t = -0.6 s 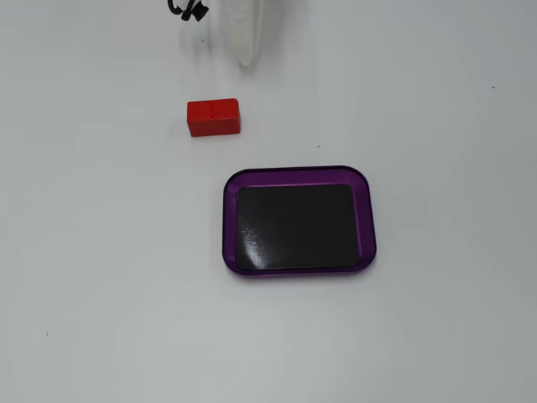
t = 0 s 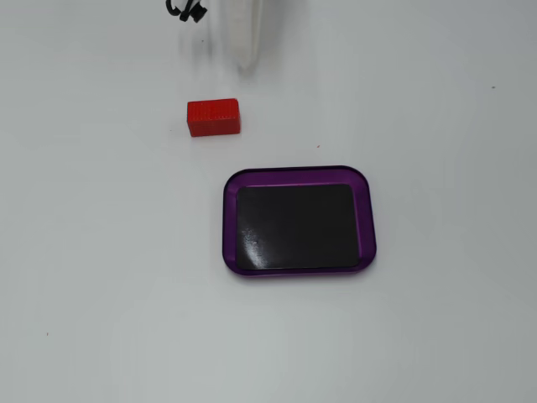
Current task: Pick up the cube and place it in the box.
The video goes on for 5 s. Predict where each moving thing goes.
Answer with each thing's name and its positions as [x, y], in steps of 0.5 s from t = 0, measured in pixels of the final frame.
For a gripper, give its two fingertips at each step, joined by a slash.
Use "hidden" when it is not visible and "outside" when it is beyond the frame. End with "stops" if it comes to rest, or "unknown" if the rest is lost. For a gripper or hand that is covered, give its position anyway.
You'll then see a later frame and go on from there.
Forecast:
red block: [213, 118] [213, 118] [213, 118] [213, 118] [213, 117] [209, 101] [215, 92] [241, 148] [261, 203] [277, 204] [279, 202]
white robot gripper: [244, 68]/[247, 65] [216, 68]/[226, 49] [193, 81]/[208, 46] [192, 148]/[200, 96] [196, 153]/[202, 107] [194, 122]/[198, 93] [201, 111]/[204, 86] [229, 168]/[230, 141] [246, 221]/[247, 190] [252, 173]/[253, 154] [237, 71]/[240, 74]

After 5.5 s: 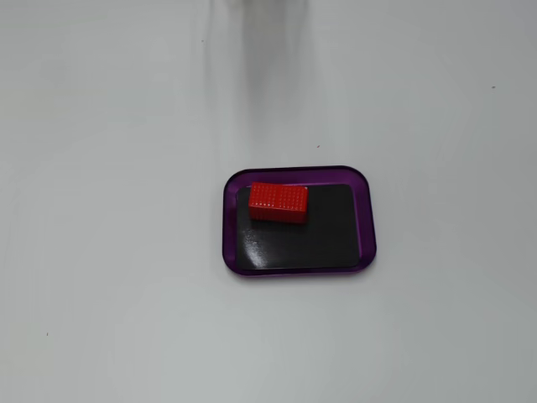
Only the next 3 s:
white robot gripper: outside [253, 78]/[260, 61] [256, 71]/[260, 62] [258, 65]/[260, 62] stops

